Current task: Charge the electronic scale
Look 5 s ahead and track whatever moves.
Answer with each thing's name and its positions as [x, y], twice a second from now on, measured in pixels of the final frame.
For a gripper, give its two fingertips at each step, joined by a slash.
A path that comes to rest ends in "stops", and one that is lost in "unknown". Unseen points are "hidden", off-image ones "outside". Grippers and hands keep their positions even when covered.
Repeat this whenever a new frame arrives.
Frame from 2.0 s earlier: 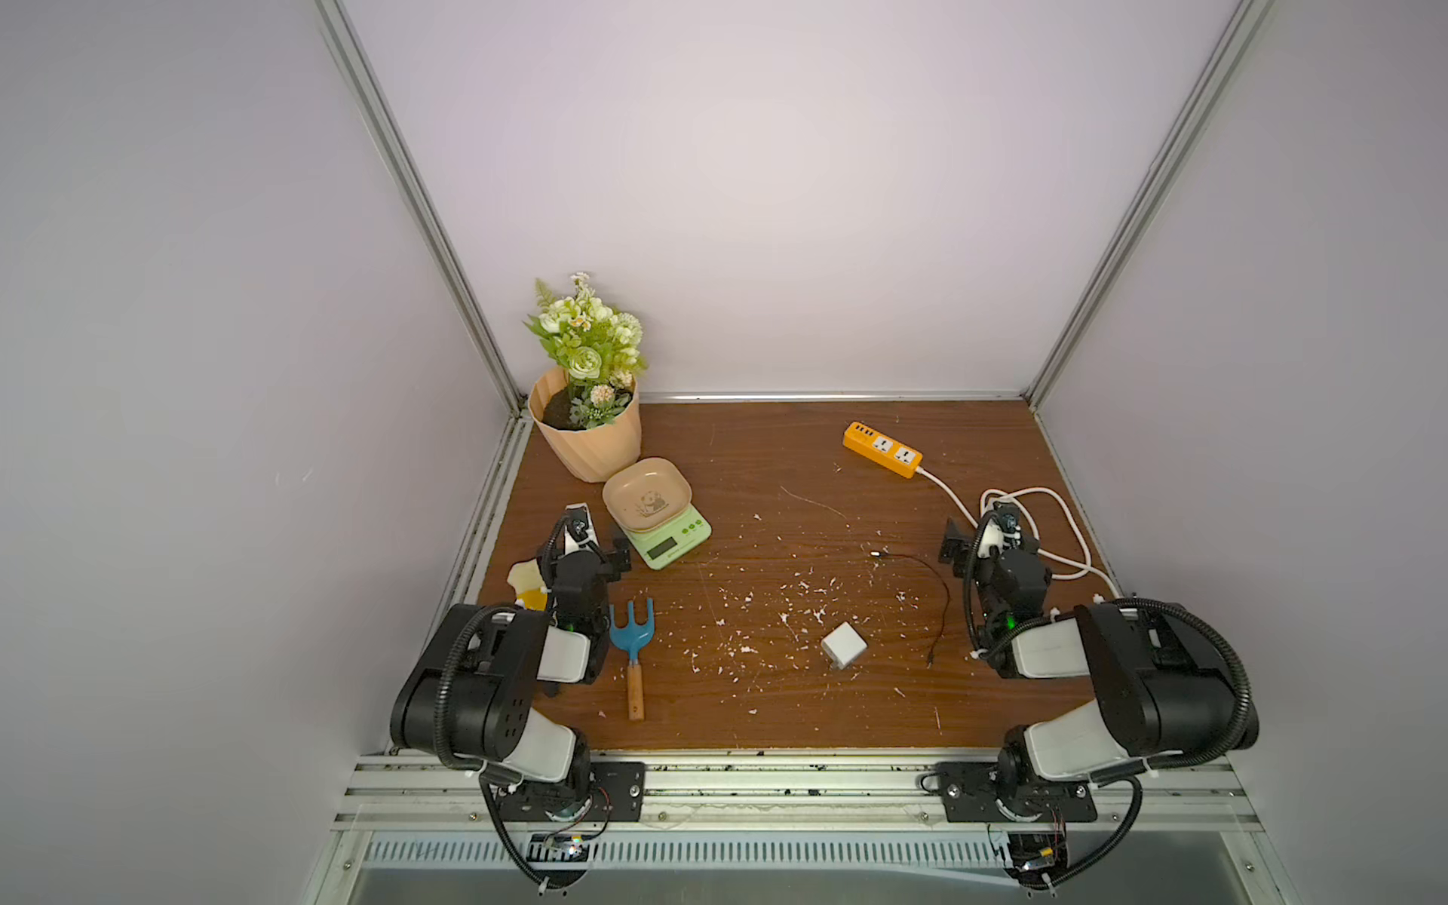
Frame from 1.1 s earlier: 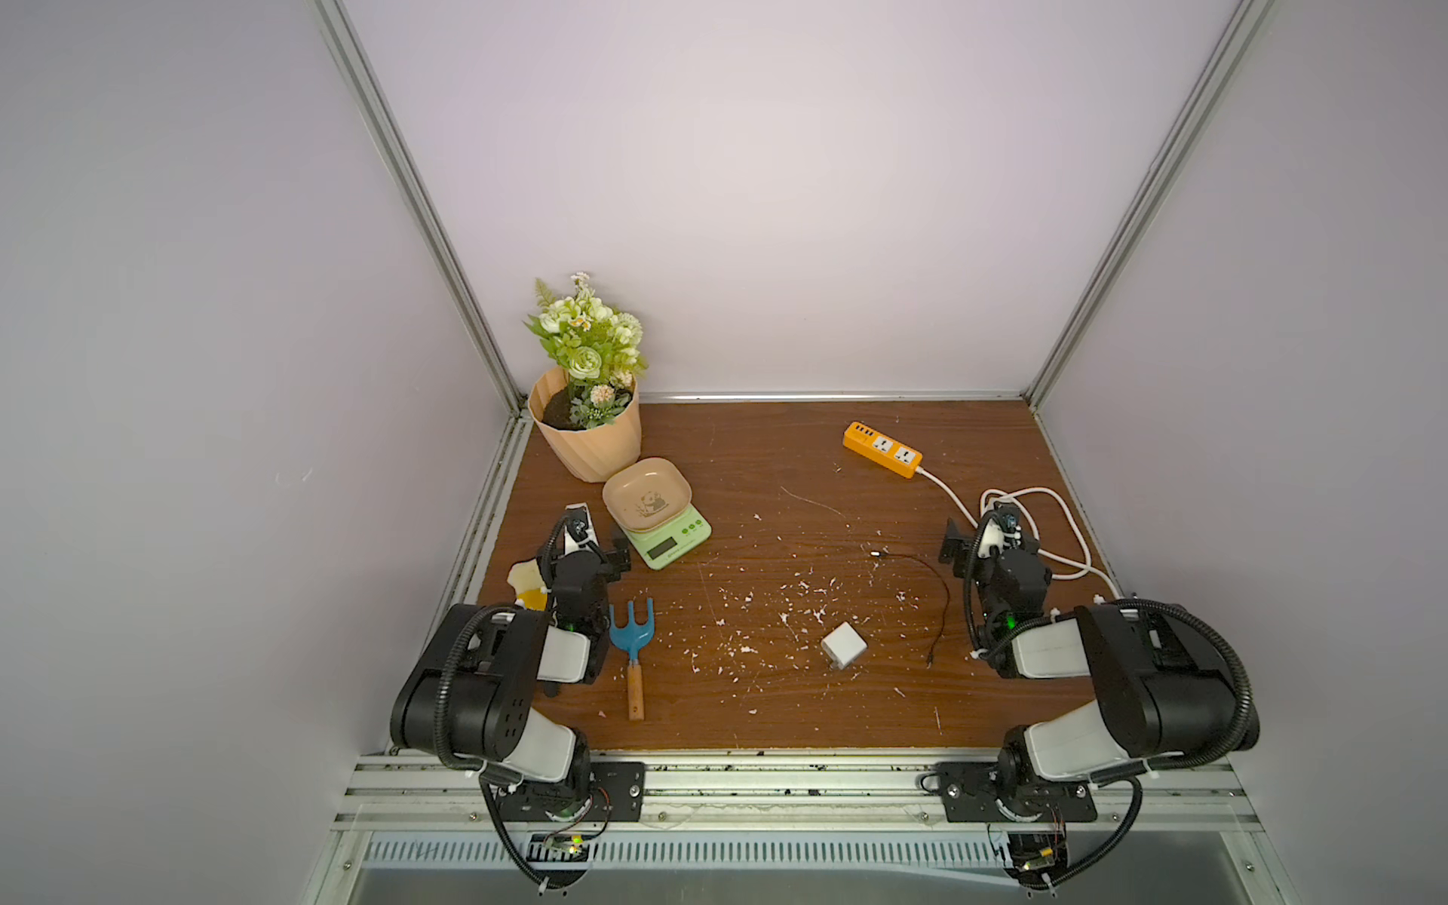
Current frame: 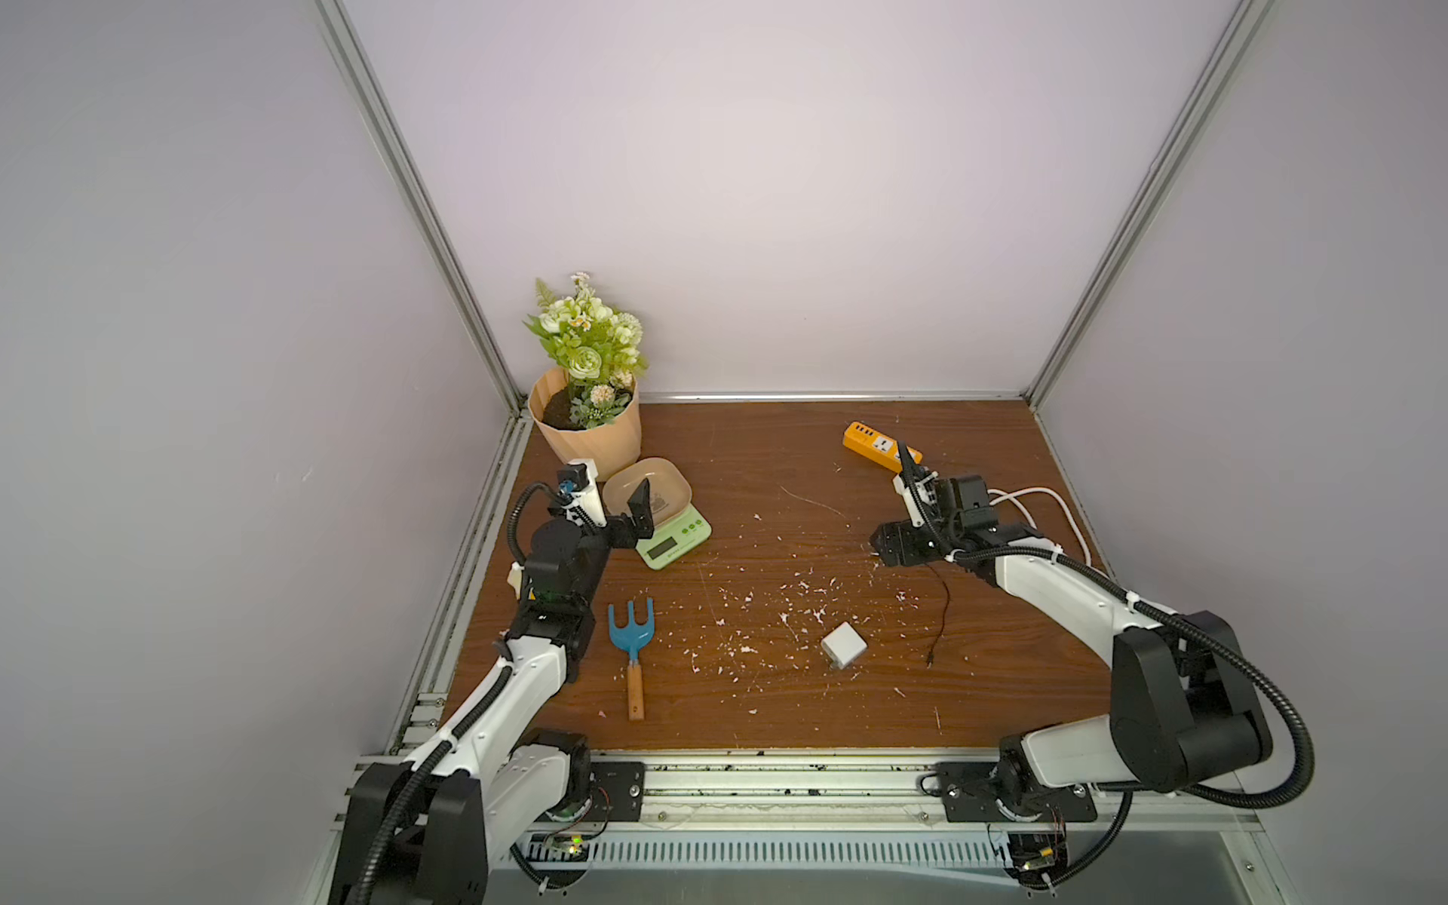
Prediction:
black USB cable: [928, 588] [928, 588] [911, 584] [891, 579] [871, 562] [864, 555] [862, 552] [862, 552] [860, 539] [854, 503] [862, 510]
robot's left gripper: [594, 481]/[647, 480] [612, 479]/[662, 483] [615, 482]/[665, 487] [649, 471]/[695, 485] [757, 465]/[776, 489] [808, 484]/[816, 509] [812, 501]/[815, 513] [812, 500]/[813, 506] [812, 502]/[813, 504] [819, 482]/[819, 483] [822, 487]/[823, 488]
robot's right gripper: [876, 542]/[916, 534] [897, 570]/[930, 564] [898, 564]/[919, 558] [888, 549]/[888, 549] [847, 514]/[847, 513] [846, 522]/[846, 521] [847, 520]/[848, 520] [847, 522]/[848, 522] [851, 530]/[857, 513] [855, 501]/[867, 481] [846, 486]/[852, 466]

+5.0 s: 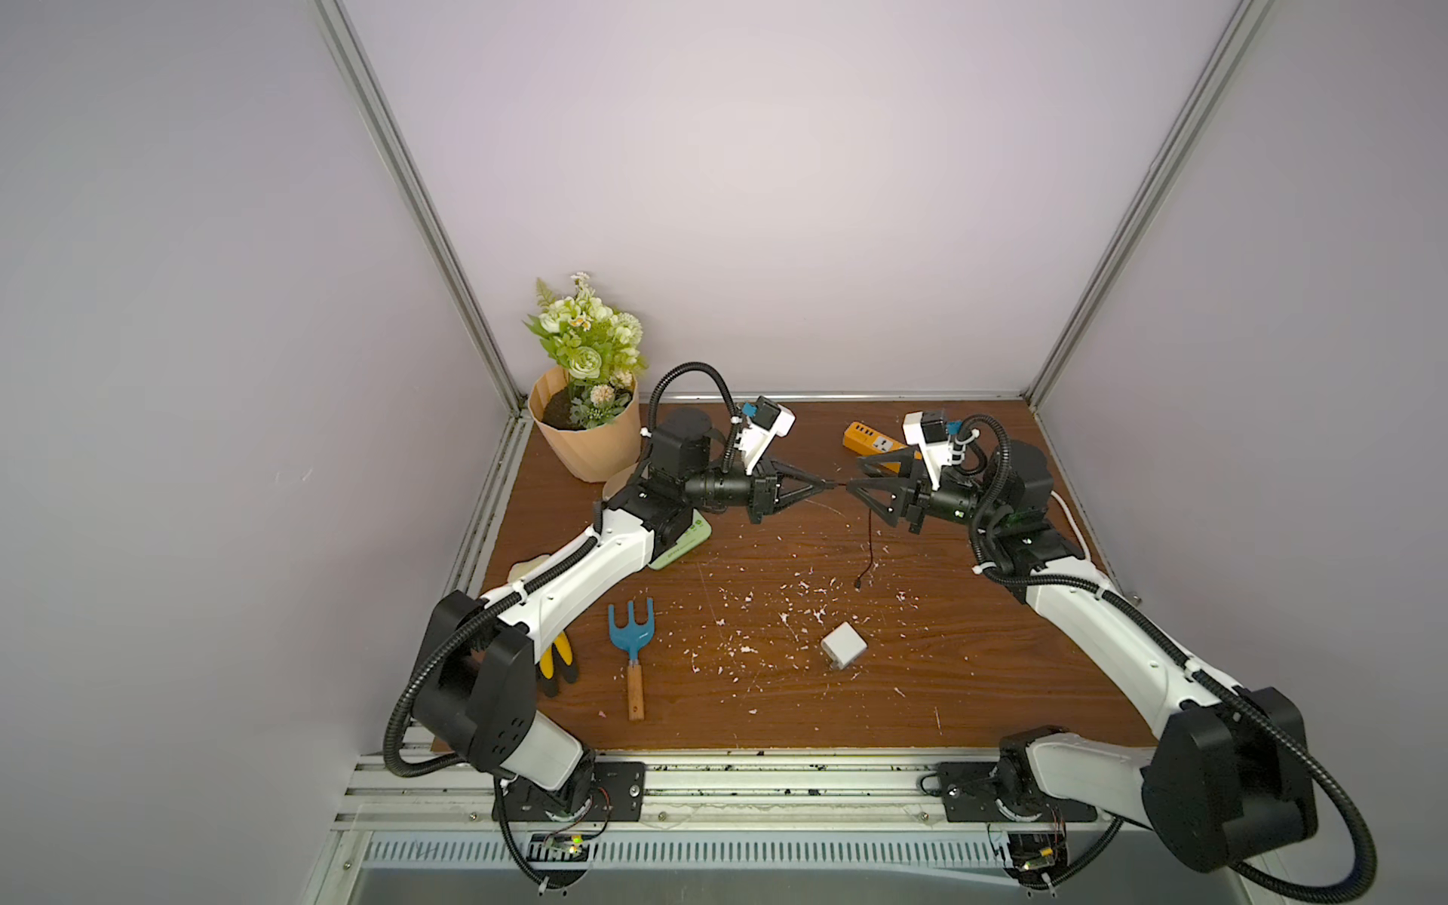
black USB cable: [862, 509] [864, 518] [864, 518] [876, 525] [918, 522] [939, 520] [938, 521] [927, 527] [885, 543] [857, 558] [856, 557]
white charger cube: [844, 645] [844, 645] [844, 645] [844, 645] [844, 645] [844, 645] [844, 640] [828, 601] [794, 539] [787, 523] [784, 526]
robot's left gripper: [822, 487]/[822, 488] [824, 490]/[824, 491] [825, 494]/[825, 495] [819, 488]/[827, 506] [823, 533]/[849, 567] [830, 627]/[862, 677] [842, 629]/[860, 657] [822, 572]/[838, 599] [783, 505]/[798, 535] stops
robot's right gripper: [847, 485]/[855, 465] [833, 499]/[834, 489] [832, 498]/[833, 491] [833, 499]/[833, 497] [912, 457]/[913, 456] [917, 464]/[918, 464] [916, 467]/[917, 467] [896, 478]/[897, 477] [841, 505]/[841, 505] [815, 526]/[815, 526] [811, 526]/[812, 525]

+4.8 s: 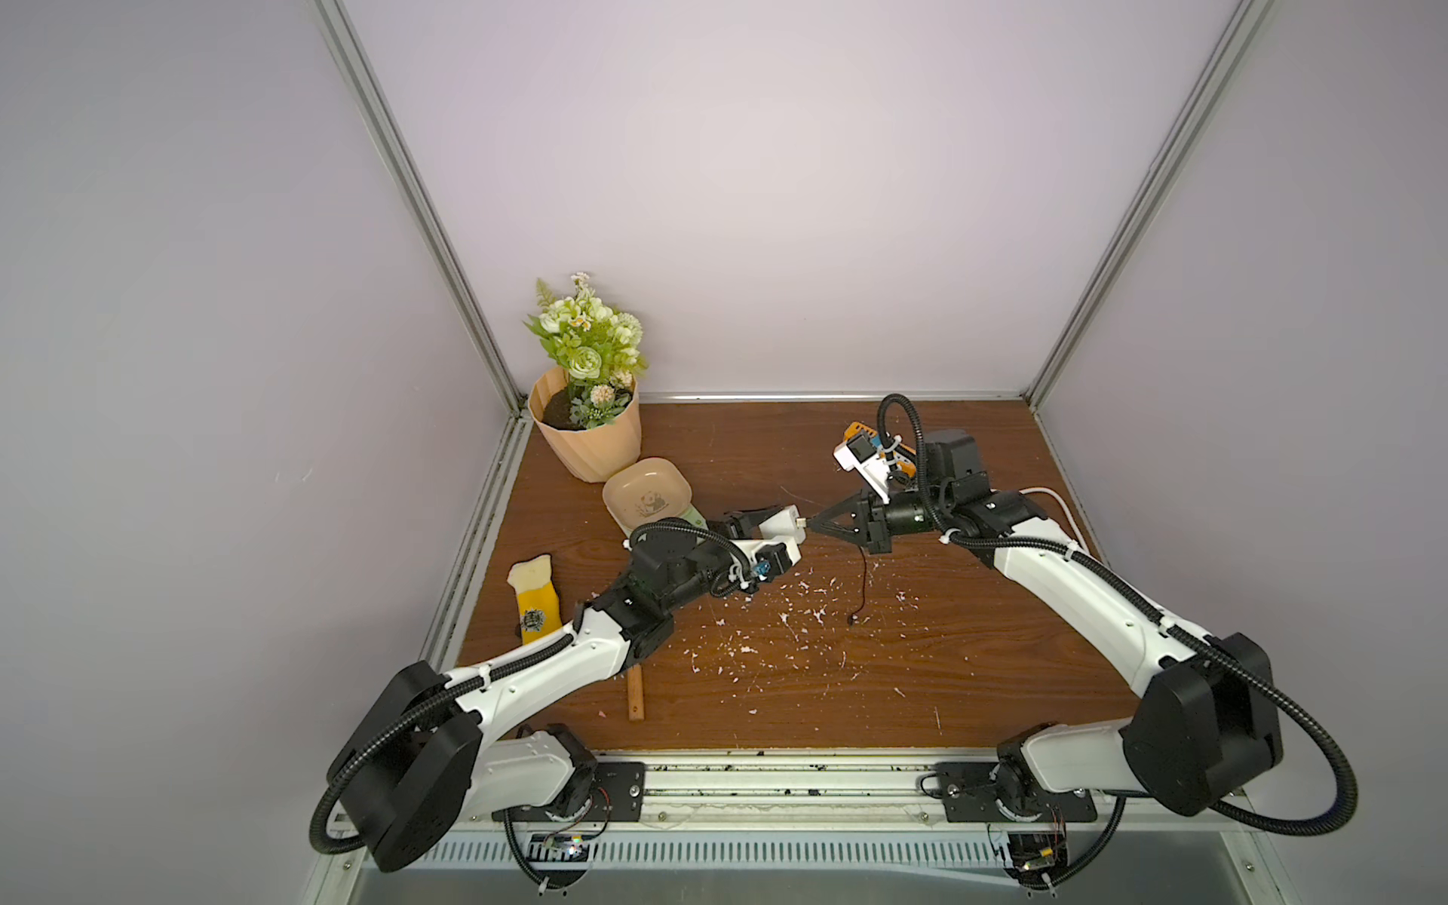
orange power strip: [882, 448] [882, 448] [882, 448] [882, 448] [882, 448] [882, 448] [882, 448] [867, 465] [852, 487] [840, 511] [837, 516]
robot's right gripper: [812, 526]/[812, 525] [810, 531]/[810, 530] [803, 535]/[804, 534] [795, 537]/[803, 528] [877, 433]/[901, 429] [875, 426]/[897, 428] [867, 421]/[887, 423] [852, 436]/[871, 437] [811, 492]/[829, 489] [817, 481]/[838, 474] [799, 538]/[813, 521]

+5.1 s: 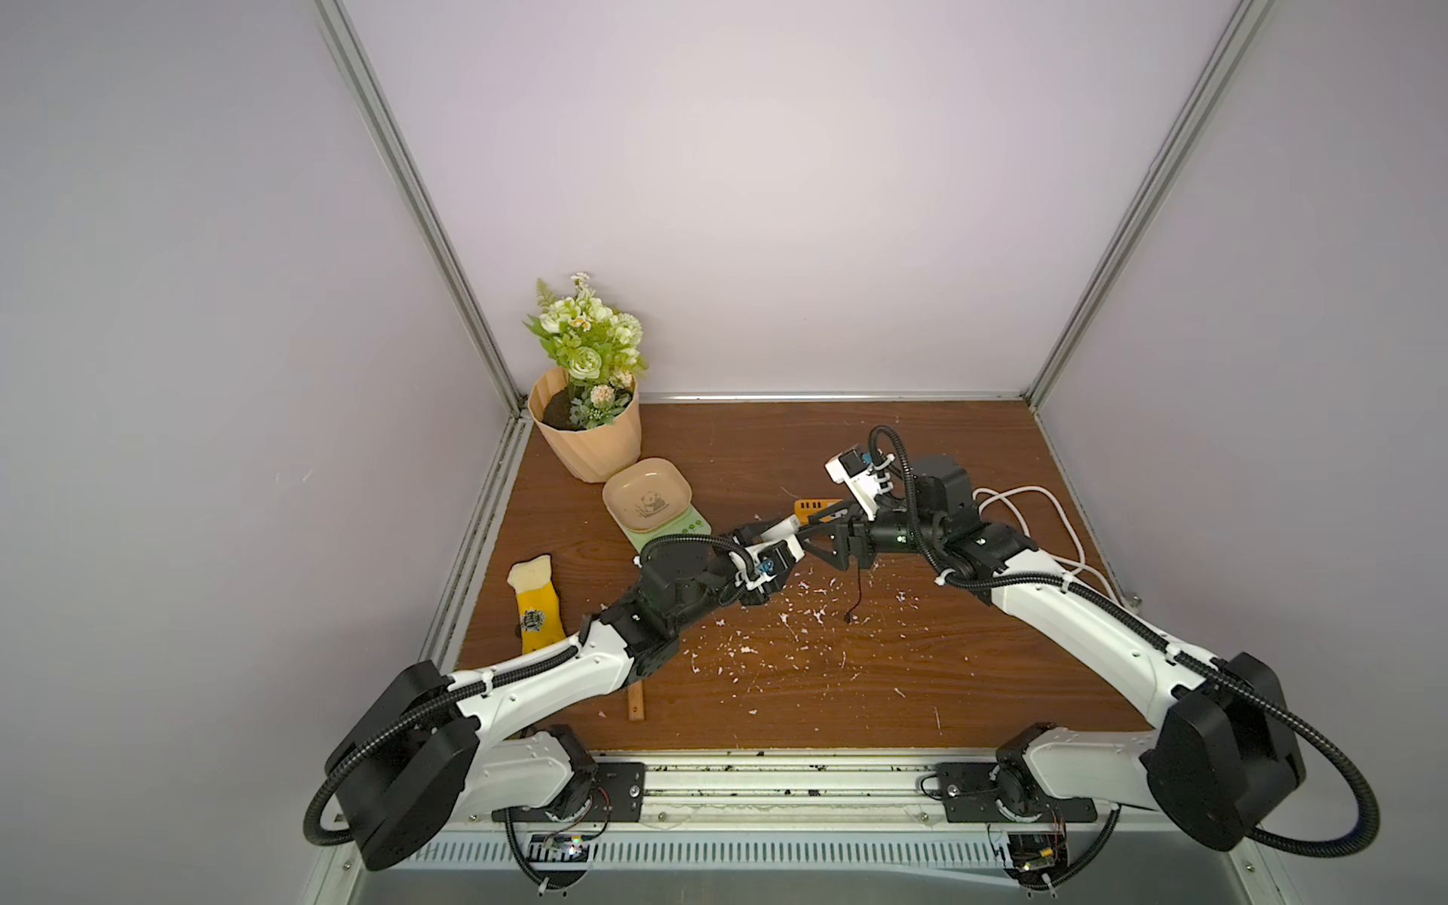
white charger cube: [783, 529] [784, 529] [799, 517] [823, 495] hidden hidden hidden hidden hidden hidden [839, 498]
robot's left gripper: [786, 521]/[803, 553] [787, 520]/[804, 551] [778, 507]/[805, 551] [738, 485]/[779, 530] [728, 493]/[770, 536] stops
robot's right gripper: [795, 540]/[808, 523] [790, 539]/[799, 526] [794, 531]/[800, 525] [825, 482]/[838, 479] [831, 484]/[846, 483] [836, 493]/[850, 493] [833, 495]/[848, 495] [832, 497]/[846, 497] [831, 498]/[845, 498] [828, 497]/[847, 497] [835, 492]/[879, 491]

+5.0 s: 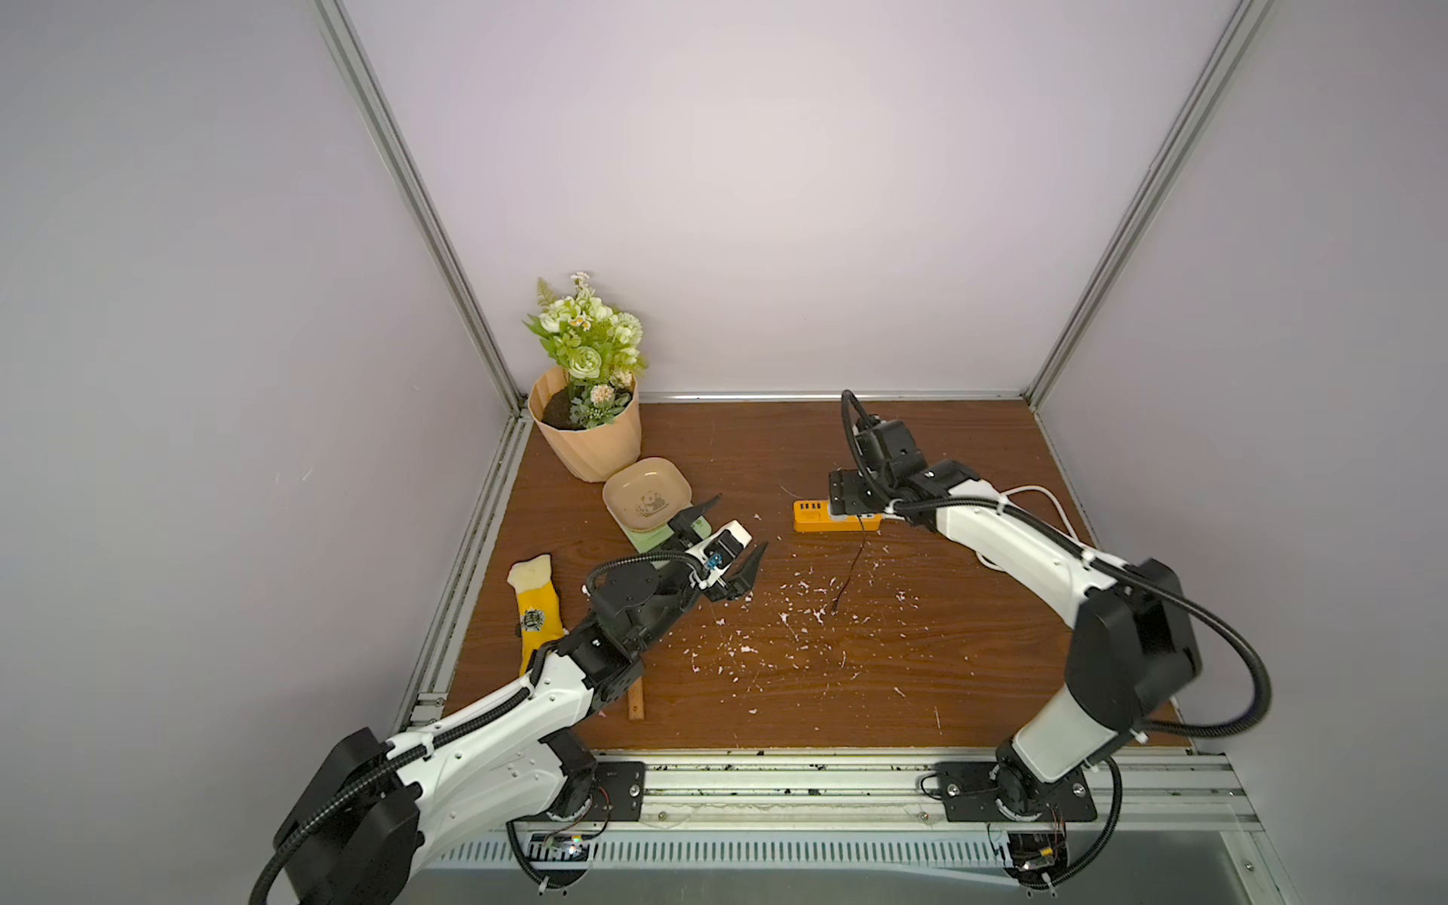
black USB cable: [855, 543] [855, 543] [855, 543] [854, 542] [846, 536] [833, 523] [833, 523] [833, 523] [833, 522] [832, 519] [831, 510]
robot's left gripper: [722, 497]/[765, 541] [733, 500]/[775, 541] [732, 500]/[775, 540] [731, 500]/[774, 539] [727, 508]/[773, 534] [744, 517]/[772, 517] [762, 516]/[779, 530] [777, 527]/[781, 533] [775, 527]/[784, 538] [779, 531]/[781, 534] [788, 524]/[790, 526]
robot's right gripper: [835, 492]/[879, 491] [842, 579]/[876, 582] [829, 584]/[848, 586] [830, 595]/[833, 595] [802, 543]/[803, 543] [790, 526]/[790, 526] [787, 528]/[787, 528] [787, 529]/[787, 529] [788, 527]/[788, 527] [791, 526]/[791, 526] [830, 528]/[838, 522]

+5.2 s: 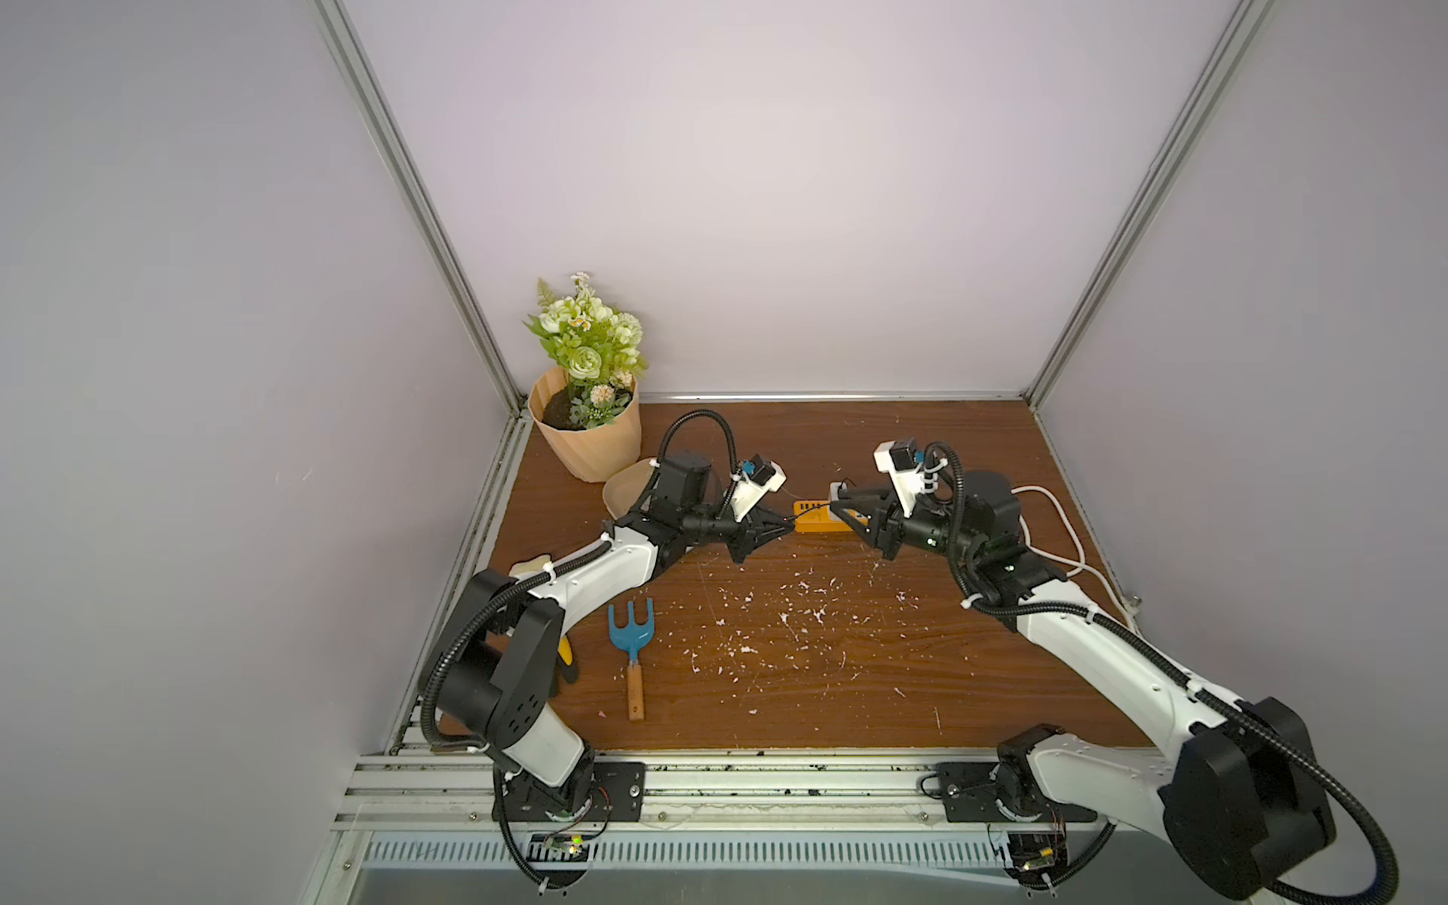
black USB cable: [830, 507] [841, 501] [846, 498] [848, 495] stops
green electronic scale: [661, 523] [661, 523] [661, 523] [661, 523] [661, 523] [661, 523] [661, 523] [662, 523] [675, 521] [714, 502] [724, 473]
beige square bowl: [647, 493] [647, 493] [647, 493] [647, 493] [647, 493] [647, 493] [647, 493] [649, 493] [669, 491] [712, 471] [722, 443]
robot's left gripper: [792, 524]/[793, 527] [801, 514]/[802, 517] [804, 513]/[805, 515] [807, 512]/[808, 515] [785, 488]/[802, 514] [620, 490]/[654, 480] [602, 516]/[631, 500] [609, 520]/[624, 511] [638, 504]/[639, 504] [680, 467]/[681, 467] [690, 442]/[691, 442]
robot's right gripper: [834, 503]/[841, 493] [821, 505]/[823, 489] [815, 508]/[815, 491] [808, 509]/[808, 503] [807, 500]/[807, 499] [808, 481]/[808, 480] [807, 484]/[807, 484] [808, 481]/[808, 481] [807, 483]/[808, 483] [810, 499]/[810, 499] [804, 496]/[805, 496]

